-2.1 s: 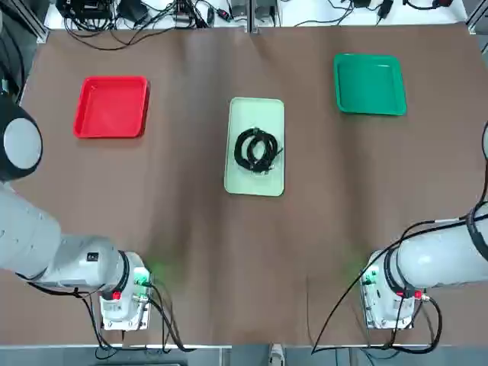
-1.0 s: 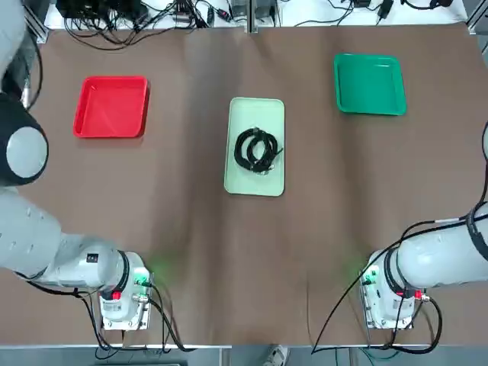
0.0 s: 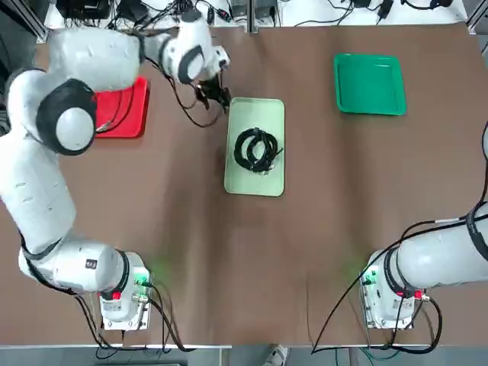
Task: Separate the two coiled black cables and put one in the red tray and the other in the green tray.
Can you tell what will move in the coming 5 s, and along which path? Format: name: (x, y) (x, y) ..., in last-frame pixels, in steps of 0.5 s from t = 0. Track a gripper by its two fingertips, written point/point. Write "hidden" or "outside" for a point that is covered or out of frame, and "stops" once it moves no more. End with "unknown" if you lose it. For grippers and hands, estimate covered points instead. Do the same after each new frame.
large black cable coil: (254, 151) (254, 151) (253, 150) (253, 149) (252, 140) (256, 121) (266, 101) (280, 81) (292, 83) (294, 81) (295, 80)
small black cable coil: (262, 149) (262, 149) (262, 149) (261, 148) (260, 139) (263, 119) (274, 98) (289, 79) (301, 80) (303, 78) (304, 77)
left gripper: (226, 112)/(207, 109) (242, 131)/(225, 128) (245, 138)/(232, 136) (243, 138)/(236, 137) (241, 130)/(237, 129) (244, 108)/(240, 109) (253, 86)/(249, 88) (264, 70)/(261, 73) (276, 71)/(273, 74) (279, 69)/(275, 72) (280, 68)/(276, 71)
right gripper: outside outside outside outside (379, 16)/(396, 33) (353, 40)/(368, 59) (340, 58)/(348, 78) (327, 56)/(331, 79) (321, 53)/(323, 77) (320, 58)/(322, 78) (319, 61)/(321, 78)

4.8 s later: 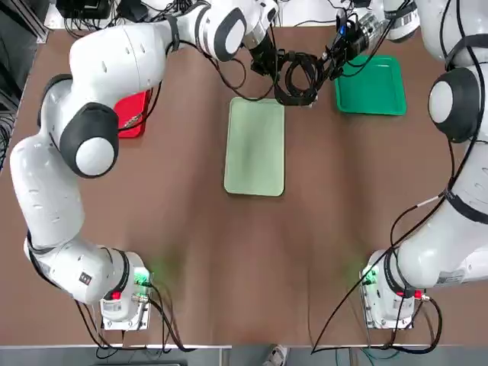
large black cable coil: (295, 80) (295, 80) (295, 79) (291, 80) (273, 75) (232, 68) (182, 66) (142, 68) (117, 78) (112, 96) (114, 104)
small black cable coil: (304, 77) (304, 76) (305, 75) (311, 74) (330, 76) (355, 83) (364, 89) stops
left gripper: (280, 68)/(276, 71) (280, 67)/(276, 70) (279, 67)/(276, 70) (275, 68)/(271, 71) (259, 64)/(255, 67) (219, 57)/(214, 60) (168, 54)/(164, 57) (126, 57)/(123, 60) (100, 67)/(96, 70) (94, 78)/(86, 82) (98, 68)/(82, 74)
right gripper: (319, 60)/(321, 79) (319, 62)/(321, 75) (320, 63)/(321, 70) (325, 63)/(327, 67) (344, 63)/(347, 66) (368, 68)/(372, 71) (375, 76)/(379, 78) (374, 75)/(381, 79) (377, 63)/(388, 68) (401, 24)/(417, 29) outside

